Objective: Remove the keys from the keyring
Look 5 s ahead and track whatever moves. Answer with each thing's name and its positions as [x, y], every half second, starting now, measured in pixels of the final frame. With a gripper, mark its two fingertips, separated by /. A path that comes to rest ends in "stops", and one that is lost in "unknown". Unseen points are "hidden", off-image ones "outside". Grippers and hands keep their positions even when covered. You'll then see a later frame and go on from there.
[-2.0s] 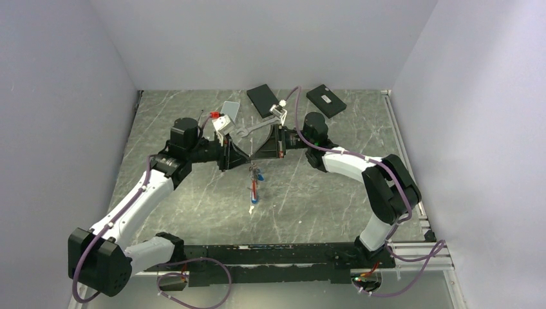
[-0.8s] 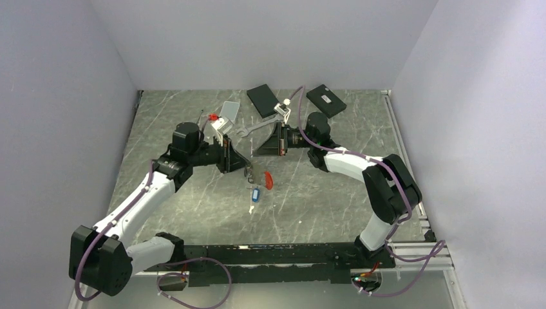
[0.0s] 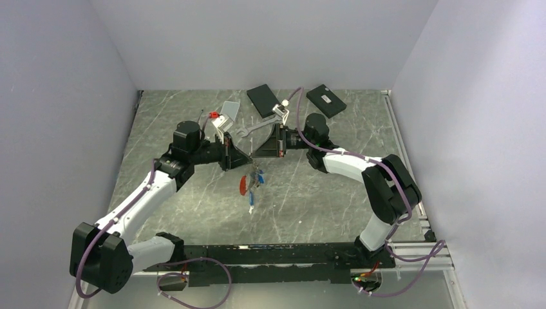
red-handled keyring with tagged keys: [251, 183] [252, 174] [259, 170] stops
robot's left gripper: [252, 160]/[252, 160] [246, 150]/[246, 150] [241, 155]/[244, 157] [246, 155]/[249, 159] [248, 156]/[253, 159] [251, 156]/[254, 158] [242, 157]/[245, 159] [252, 153]/[259, 158] [252, 151]/[253, 152] stops

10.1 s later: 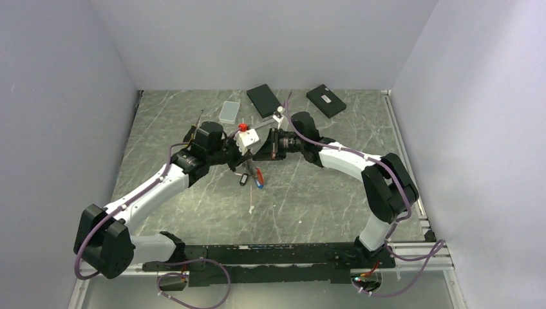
robot's left gripper: [253, 156]/[253, 156] [243, 156]/[245, 160] [253, 150]/[258, 160] [246, 153]/[250, 160] [248, 157]/[248, 157] [248, 157]/[248, 157] [248, 159]/[248, 159] [253, 155]/[253, 155] [244, 149]/[248, 159] [248, 155]/[252, 166] [247, 155]/[247, 156]

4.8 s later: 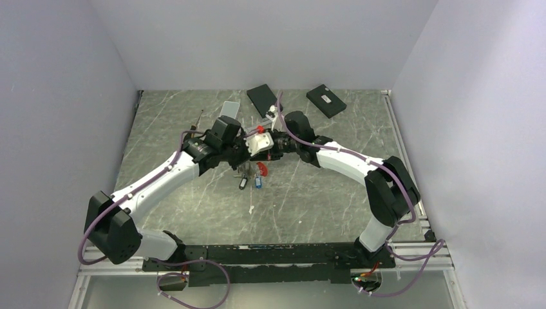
robot's left gripper: [247, 155]/[249, 158] [247, 154]/[248, 156] [243, 154]/[245, 162] [246, 158]/[249, 168] [245, 161]/[245, 161] [243, 163]/[243, 163] [242, 166]/[242, 166] [244, 165]/[244, 165] [246, 164]/[246, 164] [247, 165]/[247, 165] [251, 171]/[251, 171]

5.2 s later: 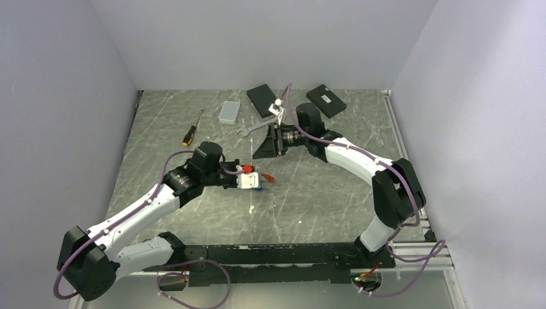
red-handled keyring with tagged keys: [258, 179] [261, 184] [264, 194] [265, 196] [266, 197] [265, 199] [263, 202] [260, 205] [258, 200] [267, 184] [280, 180]
robot's left gripper: [250, 173]/[250, 173] [249, 170]/[249, 170] [252, 180]/[252, 180] [253, 180]/[253, 180] [253, 181]/[253, 181] [254, 182]/[254, 182] [252, 186]/[252, 186] [247, 191]/[247, 191] [244, 183]/[244, 183] [258, 168]/[258, 168] [272, 166]/[272, 166]
robot's right gripper: [253, 156]/[256, 155] [268, 163]/[269, 157] [263, 163]/[262, 155] [259, 174]/[257, 166] [258, 178]/[257, 172] [256, 177]/[255, 174] [258, 181]/[258, 181] [259, 186]/[259, 185] [272, 170]/[272, 170] [312, 157]/[312, 157] [352, 174]/[352, 174]

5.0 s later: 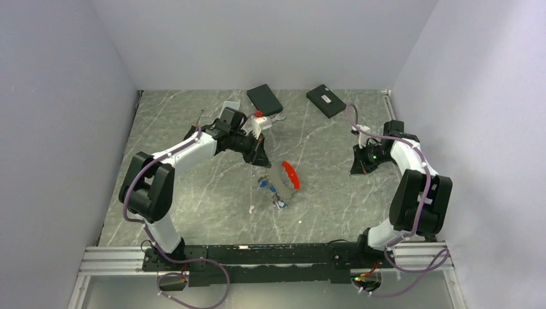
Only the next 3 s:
robot's left gripper: [271, 166]/[271, 166] [278, 159]/[278, 159] [277, 158]/[277, 158] [272, 160]/[272, 160] [264, 161]/[270, 163] [237, 128]/[251, 135] [173, 140]/[192, 138]
robot's right gripper: [351, 172]/[351, 172] [343, 177]/[343, 177] [325, 171]/[325, 171] [319, 173]/[321, 172] [315, 171]/[324, 166] [323, 153]/[338, 145] [351, 147]/[368, 146]

